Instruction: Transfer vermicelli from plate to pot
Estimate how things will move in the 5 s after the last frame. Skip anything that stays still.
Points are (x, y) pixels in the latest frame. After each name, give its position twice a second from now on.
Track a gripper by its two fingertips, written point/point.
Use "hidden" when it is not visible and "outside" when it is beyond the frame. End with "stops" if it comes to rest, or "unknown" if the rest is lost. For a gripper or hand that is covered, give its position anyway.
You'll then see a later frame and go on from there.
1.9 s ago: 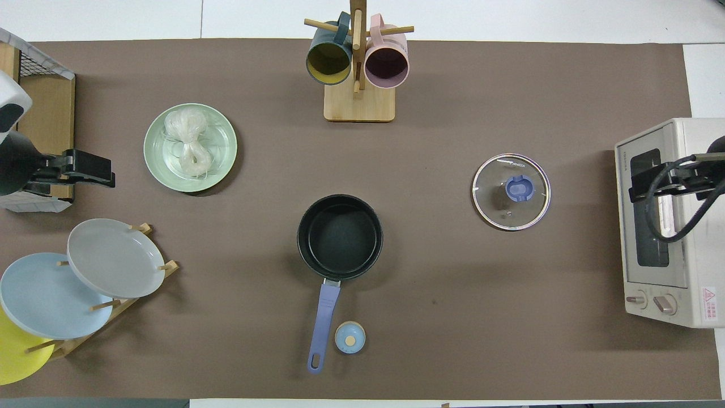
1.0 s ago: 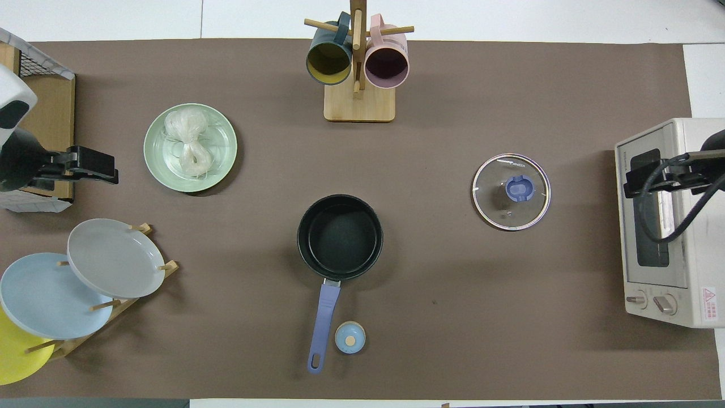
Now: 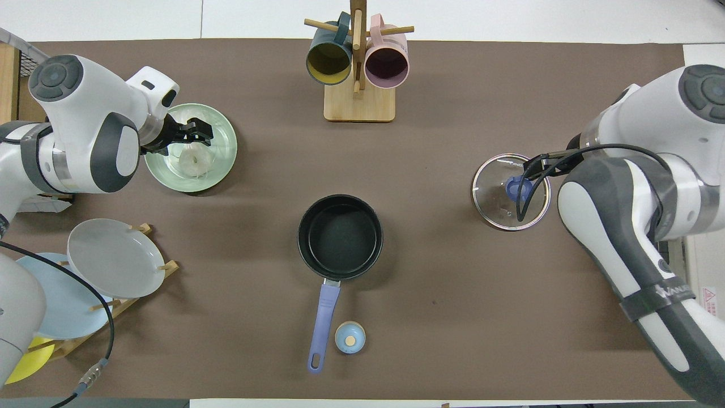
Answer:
white vermicelli bundle: (189, 143) (190, 143) (190, 140) (194, 132) (258, 171) (329, 235) (337, 240) stops
glass lid with blue knob: (511, 192) (511, 192) (511, 192) (510, 192) (507, 192) (509, 188) (518, 185) (529, 192) (523, 203) (469, 215) (414, 227)
robot's left gripper: (205, 141)/(166, 150) (212, 148)/(175, 156) (200, 152)/(185, 154) (194, 135)/(183, 137) (251, 173)/(238, 177) (334, 243)/(322, 245) (339, 242)/(328, 244) (345, 238)/(335, 240) (352, 240)/(311, 249) (216, 188)/(162, 196) (135, 177)/(80, 181)
robot's right gripper: (577, 170)/(531, 174) (550, 177)/(509, 182) (534, 181)/(495, 186) (527, 182)/(499, 187) (526, 182)/(499, 187) (527, 176)/(500, 183) (538, 172)/(508, 179) (553, 176)/(519, 185) (554, 185)/(518, 196) (522, 192)/(483, 200) (442, 216)/(403, 218)

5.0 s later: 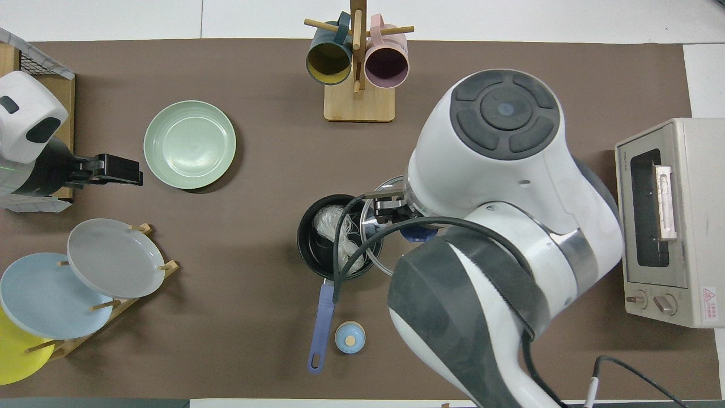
glass lid with blue knob: (410, 228) (348, 235) hidden hidden hidden hidden hidden hidden hidden hidden (339, 238)
robot's left gripper: (135, 177)/(80, 181) (114, 198)/(52, 201) (121, 187)/(61, 189) (122, 186)/(62, 189) (121, 186)/(61, 189) (119, 185)/(58, 188) stops
robot's right gripper: (438, 217)/(399, 219) (373, 221)/(335, 222) (364, 226)/(330, 227) (352, 227)/(320, 227) (350, 229)/(318, 228) (350, 229)/(318, 229) (350, 229)/(318, 229) (349, 228)/(317, 227) (349, 228)/(317, 227) (350, 227)/(319, 226) (355, 228)/(324, 227)

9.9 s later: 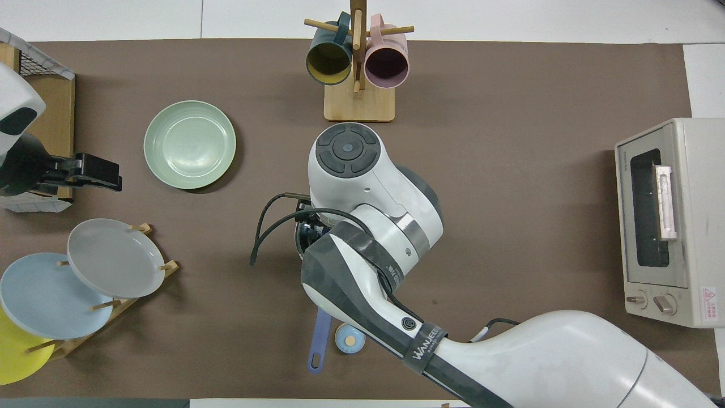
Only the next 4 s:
robot's right gripper: (358, 232)/(317, 225) (363, 225)/(316, 216) (452, 194)/(397, 195) (593, 175)/(529, 183) (650, 172)/(586, 182) (676, 175)/(612, 183) (689, 176)/(624, 183) (699, 178)/(634, 183) (705, 183)/(640, 187)

